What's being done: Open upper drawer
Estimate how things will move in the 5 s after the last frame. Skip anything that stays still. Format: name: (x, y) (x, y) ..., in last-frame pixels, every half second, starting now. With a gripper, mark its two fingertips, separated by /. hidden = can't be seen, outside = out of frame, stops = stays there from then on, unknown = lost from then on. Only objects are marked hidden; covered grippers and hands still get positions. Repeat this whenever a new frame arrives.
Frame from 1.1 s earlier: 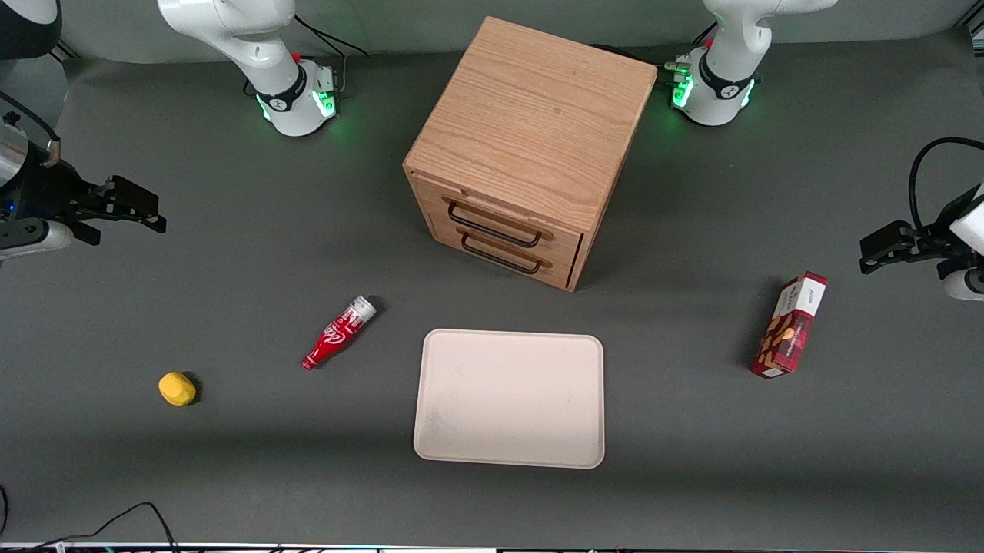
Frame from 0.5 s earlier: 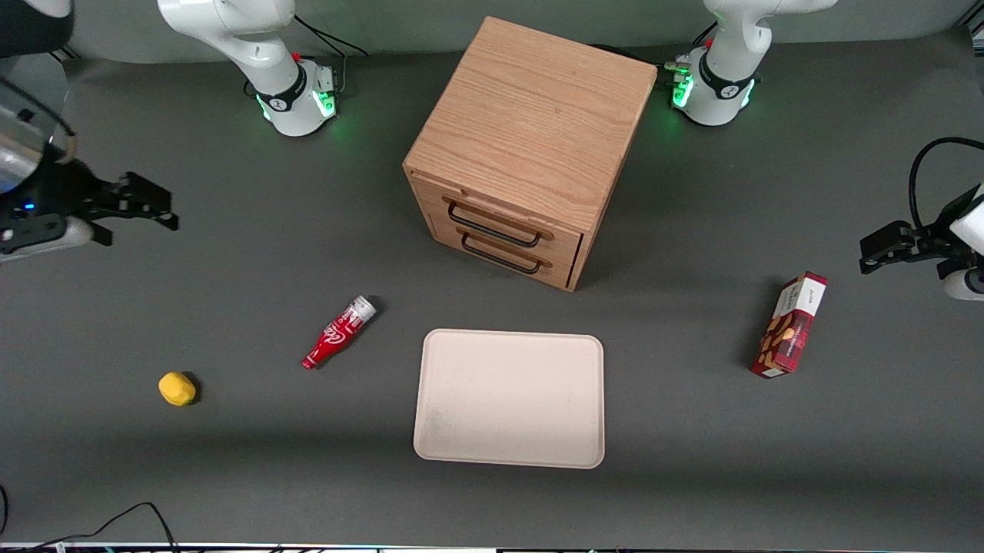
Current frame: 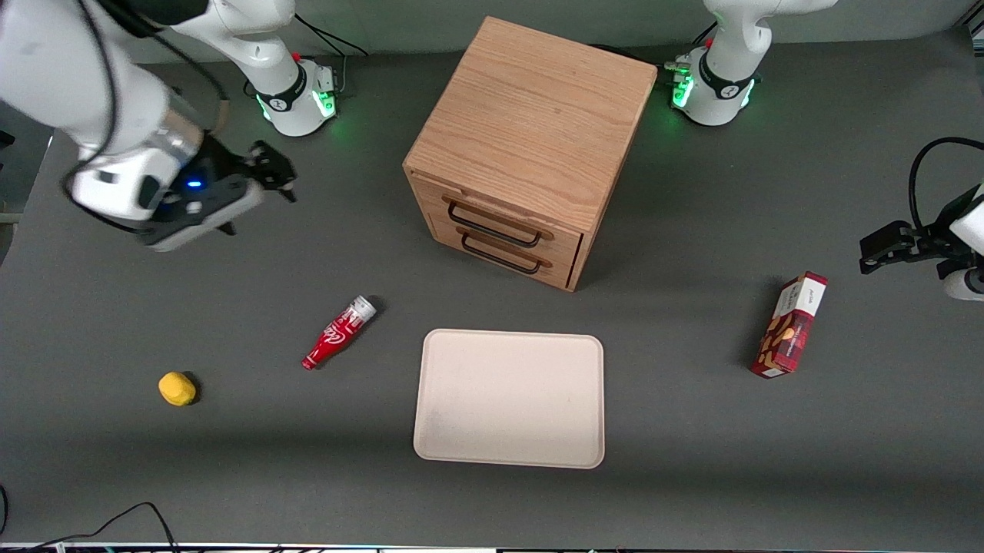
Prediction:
upper wooden drawer with black handle: (518, 163) (518, 163) (518, 163) (518, 163) (518, 163) (518, 163) (512, 177) (496, 214) (484, 240) (477, 254) (472, 267)
gripper: (234, 228)/(290, 198) (350, 243)/(394, 202) (430, 250)/(466, 206) (452, 268)/(483, 226) (472, 270)/(499, 228) (471, 274)/(497, 232) (465, 297)/(492, 255) (432, 332)/(460, 290) (407, 355)/(437, 312) (398, 372)/(429, 329) (388, 385)/(422, 342)

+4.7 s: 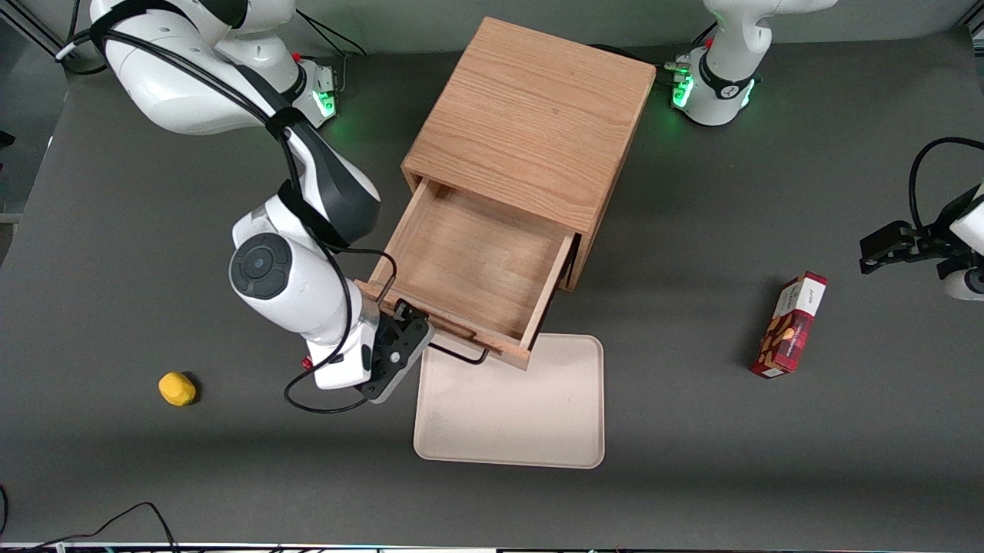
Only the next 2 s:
gripper: (389, 382)/(422, 340) (391, 382)/(429, 341) (281, 297)/(336, 263) (90, 226)/(154, 217) (33, 206)/(95, 207)

